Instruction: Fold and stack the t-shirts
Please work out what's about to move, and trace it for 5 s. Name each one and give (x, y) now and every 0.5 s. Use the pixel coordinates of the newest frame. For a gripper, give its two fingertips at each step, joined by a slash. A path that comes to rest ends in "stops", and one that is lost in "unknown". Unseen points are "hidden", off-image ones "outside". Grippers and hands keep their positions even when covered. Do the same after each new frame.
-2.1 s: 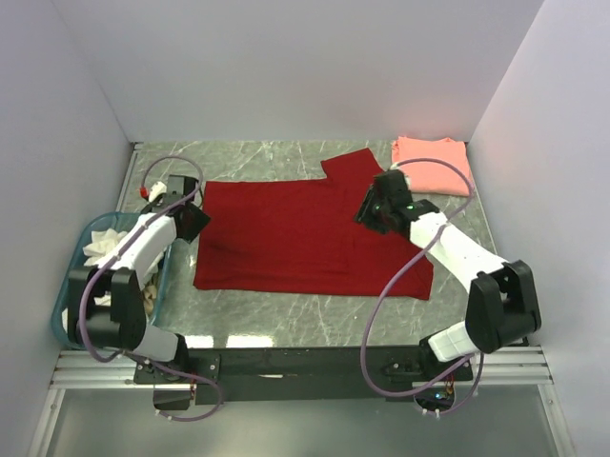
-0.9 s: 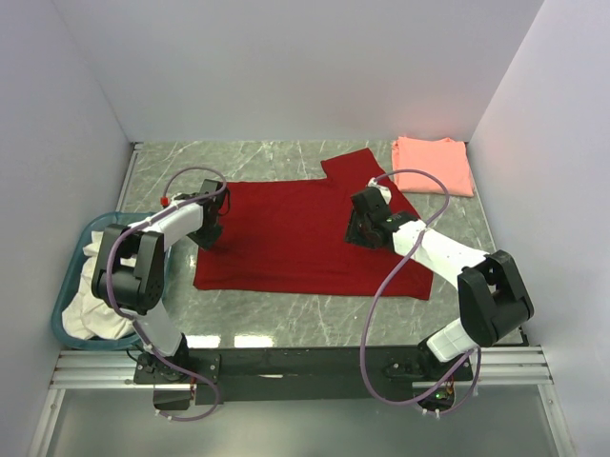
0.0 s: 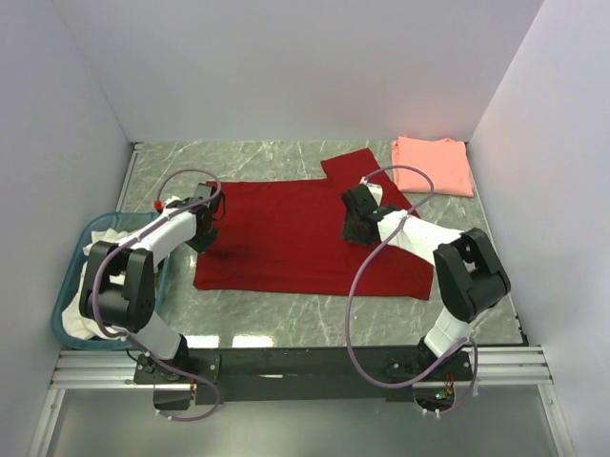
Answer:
robot's left gripper: (204, 248)/(204, 248) (203, 249)/(203, 249) (201, 250)/(201, 250) (198, 252)/(198, 252) (194, 252)/(194, 252) (193, 249)/(193, 249) (193, 250)/(193, 250) (184, 259)/(195, 245) (188, 284)/(198, 272) (194, 282)/(197, 277) (191, 275)/(191, 275)
robot's right gripper: (347, 237)/(359, 239) (347, 238)/(355, 240) (352, 239)/(352, 239) (356, 229)/(356, 229) (357, 228)/(357, 228) (356, 226)/(356, 226) (354, 223)/(354, 223) (350, 226)/(355, 227) (351, 222)/(362, 225) (368, 248)/(378, 253) (386, 261)/(394, 269)

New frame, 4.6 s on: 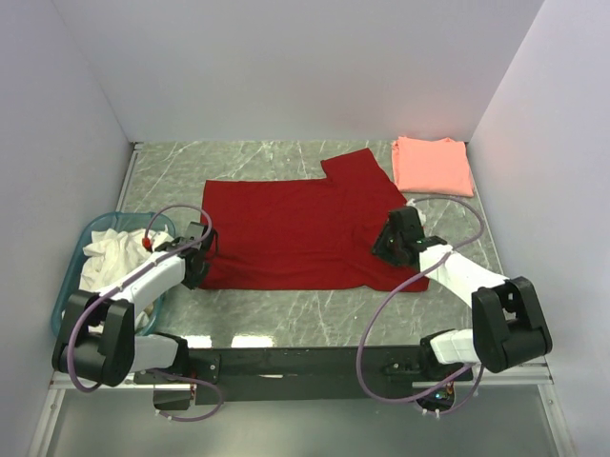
robot's left gripper: (195, 280)/(195, 279) (191, 276)/(191, 276) (191, 281)/(191, 281) (187, 284)/(198, 270) (194, 205)/(205, 193) (195, 177)/(204, 169) (203, 185)/(211, 179) (207, 182)/(207, 182) stops
robot's right gripper: (371, 250)/(380, 256) (387, 261)/(395, 269) (404, 261)/(411, 270) (411, 258)/(419, 266) (386, 200)/(394, 205) (377, 161)/(385, 164) (375, 153)/(383, 156) (373, 151)/(381, 155) (376, 163)/(384, 169) (384, 168)/(393, 174) (382, 171)/(390, 177)

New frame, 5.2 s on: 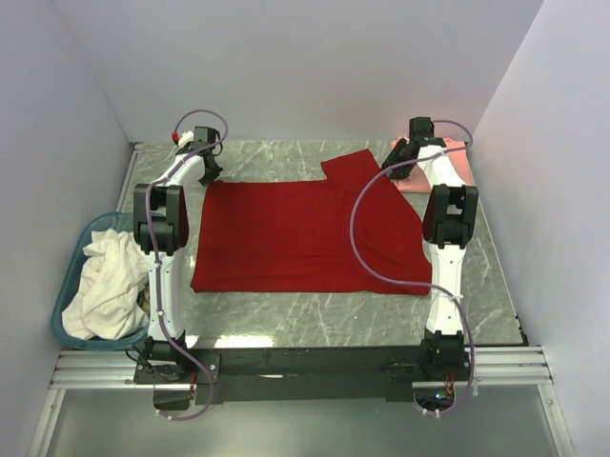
dark red t-shirt: (315, 232) (315, 232) (316, 232) (316, 232) (316, 234) (315, 239) (315, 247) stops
robot's left gripper: (211, 181)/(211, 181) (212, 181)/(212, 181) (212, 181)/(212, 181) (209, 175)/(209, 175) (206, 180)/(206, 180) (201, 192)/(201, 192) (197, 209)/(197, 209) (196, 220)/(196, 220) (194, 221)/(194, 221) (198, 239)/(198, 239) (195, 244)/(207, 229)
robot's right gripper: (382, 171)/(389, 176) (382, 175)/(382, 175) (385, 176)/(385, 176) (394, 161)/(394, 161) (396, 173)/(396, 173) (403, 190)/(403, 190) (409, 207)/(409, 207) (412, 214)/(412, 214) (412, 222)/(412, 222) (409, 238)/(409, 238) (404, 234)/(410, 239)

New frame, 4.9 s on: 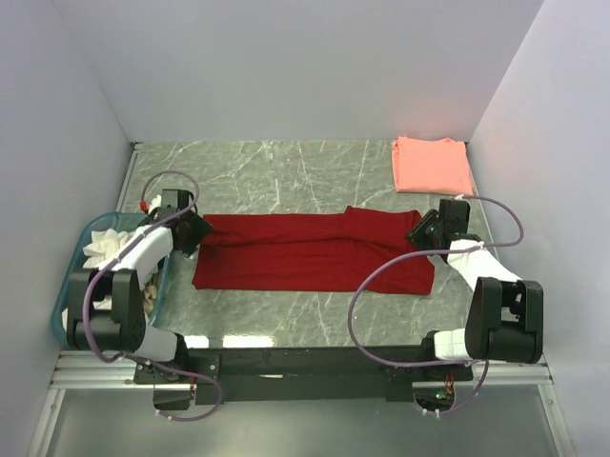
robot's left gripper: (196, 247)/(208, 233) (198, 238)/(210, 224) (204, 236)/(217, 223) (209, 242)/(222, 230) (217, 250)/(229, 239) (223, 237)/(233, 226) (221, 240)/(227, 234) (216, 250)/(217, 248) (244, 224)/(257, 216) (321, 241)/(337, 239) (335, 252)/(351, 252)
robot's right gripper: (406, 236)/(411, 241) (360, 199)/(367, 202) (349, 207)/(356, 209) (351, 212)/(351, 212) (360, 213)/(360, 213) (357, 238)/(357, 238) (353, 255)/(353, 255) (352, 247)/(357, 249) (381, 204)/(390, 209) (384, 216)/(393, 221) (380, 222)/(386, 225)

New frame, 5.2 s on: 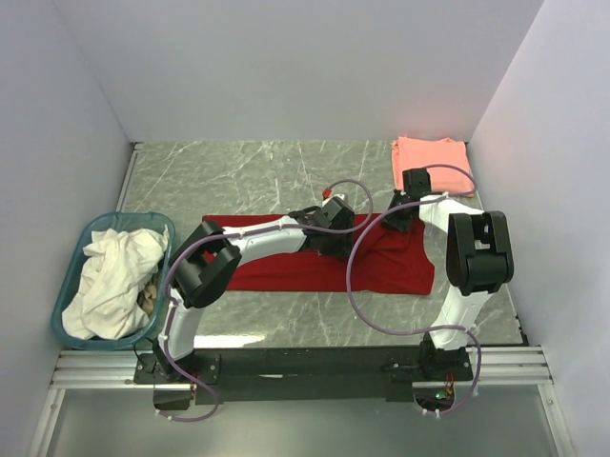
robot's left gripper: (338, 255)/(353, 255) (344, 258)/(354, 258) (351, 257)/(351, 257) (346, 253)/(346, 253) (338, 256)/(338, 256) (325, 265)/(334, 265) (339, 256)/(343, 256) (340, 273)/(343, 273) (302, 253)/(307, 253) (267, 268)/(272, 267) (263, 274)/(266, 273)
robot's right gripper: (382, 225)/(384, 226) (384, 228)/(384, 228) (387, 231)/(387, 231) (394, 238)/(394, 238) (392, 259)/(392, 259) (392, 263)/(397, 266) (388, 259)/(392, 262) (378, 269)/(382, 272) (388, 249)/(393, 253) (364, 235)/(371, 239) (355, 239)/(363, 241)

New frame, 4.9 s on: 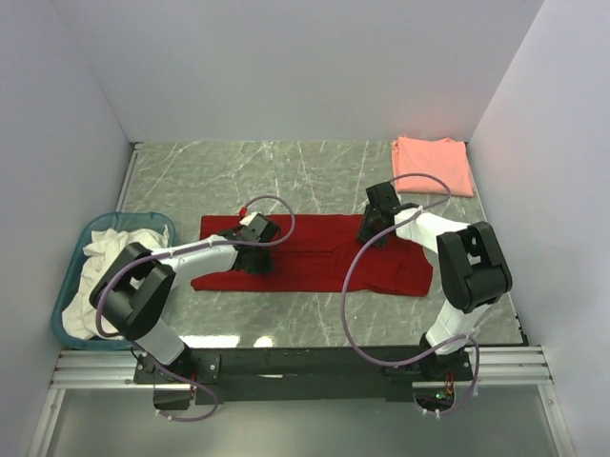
dark red t-shirt: (314, 253) (294, 273) (283, 280) (280, 281) (282, 279) (302, 264) (320, 249) (321, 250) (321, 251) stops
robot's left gripper: (264, 271)/(268, 270) (270, 299)/(274, 298) (300, 310)/(304, 310) (289, 305)/(295, 304) (279, 319)/(284, 319) (311, 305)/(315, 305) (337, 282)/(342, 281) (317, 277)/(325, 276) (309, 314)/(315, 314) (307, 323)/(313, 323) (298, 315)/(307, 315)
robot's right gripper: (358, 241)/(365, 243) (330, 229)/(338, 230) (291, 219)/(299, 219) (317, 211)/(326, 212) (327, 227)/(335, 227) (332, 202)/(339, 203) (339, 181)/(345, 183) (338, 173)/(346, 176) (311, 181)/(323, 182) (318, 204)/(329, 205) (316, 196)/(327, 196)

